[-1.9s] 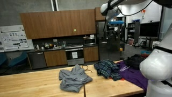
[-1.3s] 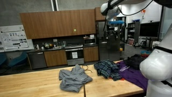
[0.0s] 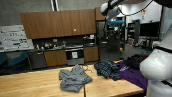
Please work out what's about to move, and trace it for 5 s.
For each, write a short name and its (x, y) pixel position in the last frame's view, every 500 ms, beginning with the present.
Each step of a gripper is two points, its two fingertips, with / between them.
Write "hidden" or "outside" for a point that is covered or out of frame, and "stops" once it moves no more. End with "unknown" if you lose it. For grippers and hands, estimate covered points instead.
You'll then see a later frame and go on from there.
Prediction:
gripper: (116, 41)/(108, 42) (116, 41)/(108, 42) (115, 41)/(108, 42) (111, 43)/(104, 44) (110, 47)/(104, 49) (108, 50)/(103, 51) (108, 53)/(103, 54) (110, 55)/(105, 56) (110, 54)/(105, 56) (109, 55)/(104, 57) (109, 60)/(104, 61)

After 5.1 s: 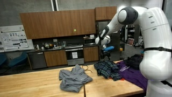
dark plaid shirt: (108, 70) (108, 70) (108, 70) (108, 70) (108, 70) (108, 70) (108, 70) (108, 70) (108, 70) (110, 69) (113, 69)
gripper: (109, 60)/(104, 62) (112, 63)/(107, 65) (112, 65)/(107, 67) (110, 64)/(105, 66) (109, 64)/(104, 66) (110, 66)/(105, 68) (110, 67)/(106, 68) (110, 68)/(108, 68) (110, 68)/(109, 68) (110, 68)/(109, 68) (113, 68)/(111, 68)

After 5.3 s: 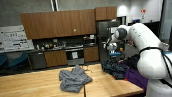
dark plaid shirt: (114, 69) (119, 68) (123, 67) (126, 65) (130, 64) (130, 64) stops
purple sweatshirt: (136, 75) (138, 75) (140, 75) (141, 75) stops
black garment: (136, 62) (137, 61) (138, 61) hidden hidden hidden hidden hidden (144, 61) stops
red cloth: (120, 77) (122, 76) (124, 75) (127, 74) (129, 73) stops
gripper: (115, 68)/(114, 68) (119, 67)/(118, 67) (123, 66)/(122, 66) (128, 64)/(126, 64) (133, 63)/(131, 63) (134, 62)/(132, 63) (128, 60)/(122, 61) (120, 57)/(114, 58) (113, 59)/(107, 60) (104, 58)/(99, 60) (101, 58)/(96, 60)

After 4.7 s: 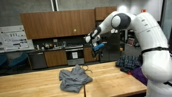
gripper: (102, 57)/(97, 60) (99, 58)/(95, 60) (99, 57)/(95, 59) (99, 57)/(95, 59) (97, 58)/(93, 60) (94, 61)/(92, 63) (90, 62)/(88, 66) (83, 62)/(81, 66) (84, 64)/(80, 68) (83, 65)/(80, 69) (81, 66)/(77, 69)

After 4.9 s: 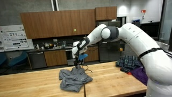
gray hoodie: (74, 79) (74, 79) (74, 79) (76, 79) (77, 80) (80, 79) (85, 77) (90, 74) (94, 71) (94, 71) (93, 72)
gripper: (82, 65)/(77, 68) (81, 68)/(77, 70) (80, 69)/(79, 69) (84, 70)/(84, 70) (88, 69)/(88, 69) (95, 67)/(95, 67) (102, 60)/(102, 60) (104, 54)/(104, 54) (106, 48)/(106, 48) (106, 46)/(105, 46) (106, 46)/(103, 47)

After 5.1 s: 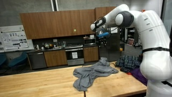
gripper: (105, 47)/(101, 48) (102, 52)/(96, 55) (102, 59)/(97, 62) (106, 63)/(100, 65) (111, 63)/(105, 65) (116, 65)/(109, 67) (115, 65)/(108, 67) (114, 66)/(107, 68) (113, 67)/(106, 68) (114, 66)/(108, 67) (117, 69)/(110, 69)

